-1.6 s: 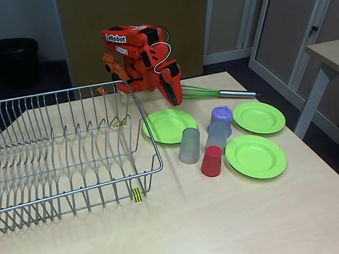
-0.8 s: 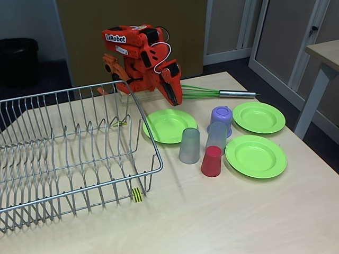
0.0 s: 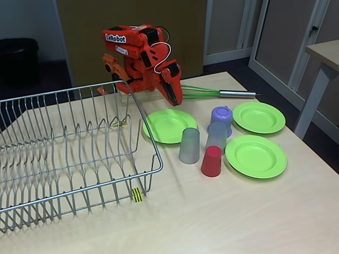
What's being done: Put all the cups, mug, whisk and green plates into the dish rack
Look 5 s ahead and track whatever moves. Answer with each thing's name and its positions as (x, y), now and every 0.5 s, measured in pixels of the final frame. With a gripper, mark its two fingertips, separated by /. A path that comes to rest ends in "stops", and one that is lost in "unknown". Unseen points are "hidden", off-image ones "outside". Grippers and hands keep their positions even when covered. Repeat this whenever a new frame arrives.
red plastic cup: (212, 161) (212, 161) (212, 161) (212, 161) (212, 161) (212, 161) (212, 161) (212, 162) (215, 161) (214, 154) (207, 138)
gripper: (174, 107)/(174, 107) (175, 106)/(175, 106) (182, 87)/(182, 87) (200, 97)/(211, 97) (211, 123)/(227, 130) (211, 138)/(225, 152) (206, 145)/(217, 161) (206, 152)/(214, 167) (211, 155)/(219, 167) (218, 152)/(222, 158) (204, 134)/(209, 138)

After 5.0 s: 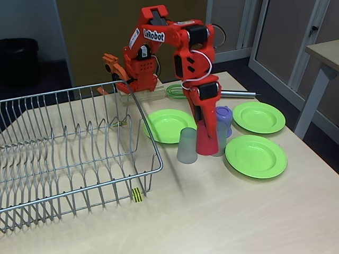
red plastic cup: (207, 138) (138, 136) (82, 150) (58, 175) (50, 182) (46, 187) stops
gripper: (204, 134)/(209, 138) (136, 92)/(138, 91) (78, 148)/(77, 153) (56, 167)/(54, 173) (49, 170)/(44, 180) (52, 168)/(46, 182) (93, 134)/(94, 145) (167, 104)/(177, 114) (190, 111)/(201, 125) (185, 124)/(194, 139) (181, 135)/(189, 150)

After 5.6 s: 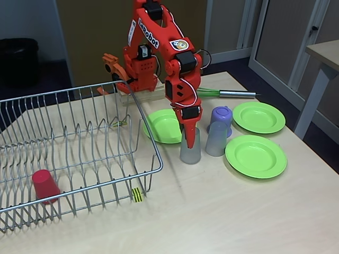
translucent grey cup: (191, 145) (192, 145) (192, 147) (192, 149) (186, 141) (176, 125) (166, 110) (126, 127) (80, 160) (77, 167) (73, 174)
gripper: (185, 140)/(189, 146) (186, 137)/(189, 143) (185, 140)/(192, 152) (187, 137)/(195, 152) (190, 138)/(196, 151) (192, 140)/(197, 147) (186, 114)/(191, 118) (102, 104)/(103, 105) (76, 157)/(76, 164) (71, 165)/(70, 174) (71, 163)/(70, 180)

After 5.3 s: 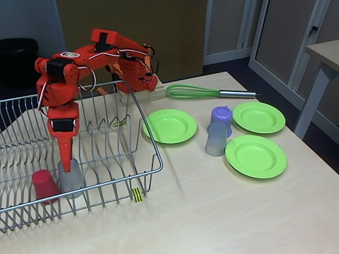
translucent grey cup: (217, 139) (217, 139) (217, 139) (217, 139) (216, 138) (216, 138) (210, 139) (193, 125) (126, 120) (103, 150) (99, 168)
gripper: (68, 157)/(66, 174) (104, 134)/(110, 146) (178, 113)/(189, 127) (210, 118)/(221, 133) (217, 124)/(227, 138) (216, 130)/(222, 138) (212, 131)/(217, 137) (202, 113)/(209, 117) (130, 102)/(133, 104) (101, 145)/(102, 152) (99, 160)/(99, 168)

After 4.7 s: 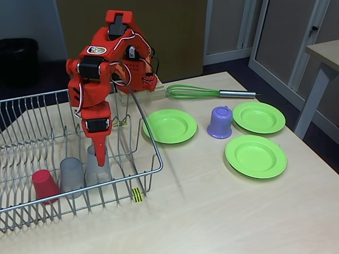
purple mug: (220, 123) (220, 123) (220, 123) (220, 123) (220, 123) (220, 123) (220, 123) (220, 123) (217, 122) (213, 110) (155, 97)
gripper: (98, 155)/(99, 162) (96, 160)/(97, 168) (96, 156)/(97, 172) (113, 129)/(119, 140) (181, 102)/(191, 110) (208, 102)/(228, 109) (212, 106)/(234, 118) (212, 113)/(230, 126) (213, 116)/(223, 123) (210, 106)/(222, 111) (150, 91)/(162, 92)

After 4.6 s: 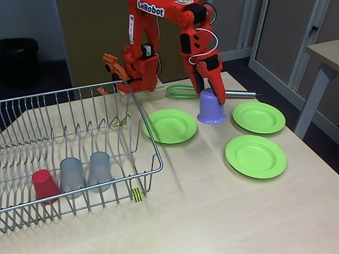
purple mug: (212, 107) (141, 95) (116, 145) (121, 158) (126, 170) (128, 176) stops
gripper: (205, 103)/(218, 107) (134, 92)/(144, 93) (108, 137)/(115, 145) (118, 151)/(126, 161) (120, 162)/(128, 173) (120, 166)/(130, 181) (120, 162)/(134, 181) (119, 136)/(133, 151) (157, 106)/(171, 116) (190, 99)/(198, 106) (218, 84)/(221, 92)

